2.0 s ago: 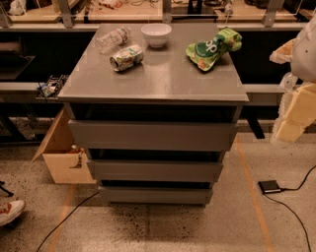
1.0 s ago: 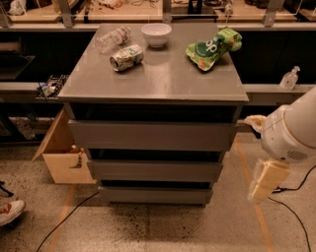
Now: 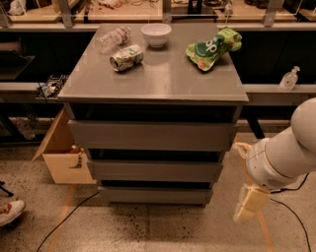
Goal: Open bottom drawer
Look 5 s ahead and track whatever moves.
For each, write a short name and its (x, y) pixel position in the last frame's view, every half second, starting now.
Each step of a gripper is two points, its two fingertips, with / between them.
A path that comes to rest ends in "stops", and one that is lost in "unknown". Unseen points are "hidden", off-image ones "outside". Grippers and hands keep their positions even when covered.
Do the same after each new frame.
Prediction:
white robot gripper with yellow fingers: (236, 144)/(238, 220) (226, 156)/(228, 224) (218, 166)/(218, 228) (213, 174)/(212, 233) (212, 179)/(211, 236) (211, 187)/(210, 240) (212, 195)/(210, 245) (212, 200)/(207, 247) (209, 202)/(200, 246) (205, 201)/(198, 244) (197, 196)/(191, 239)

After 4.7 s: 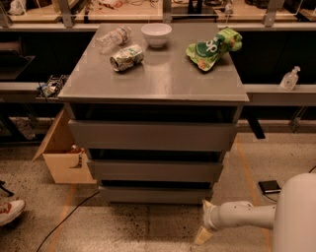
gray drawer: (155, 193) (155, 193) (155, 193) (155, 193) (155, 193) (155, 193) (155, 193) (155, 196) (155, 205) (155, 211) (155, 211)
white robot gripper with yellow fingers: (203, 200)/(197, 243) (195, 195)/(189, 237) (189, 189)/(184, 230) (185, 185)/(179, 224) (181, 183)/(176, 221) (178, 183)/(173, 220) (175, 184)/(170, 219) (175, 192)/(172, 214) (176, 212)/(176, 225) (178, 225)/(178, 235) (178, 225)/(178, 236)

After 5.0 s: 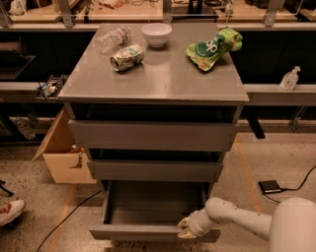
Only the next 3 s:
gray drawer: (155, 211) (155, 213) (155, 216) stops
white robot gripper with yellow fingers: (178, 225)/(178, 236) (180, 229)/(180, 240) (182, 233)/(182, 244) (183, 236)/(183, 247) stops

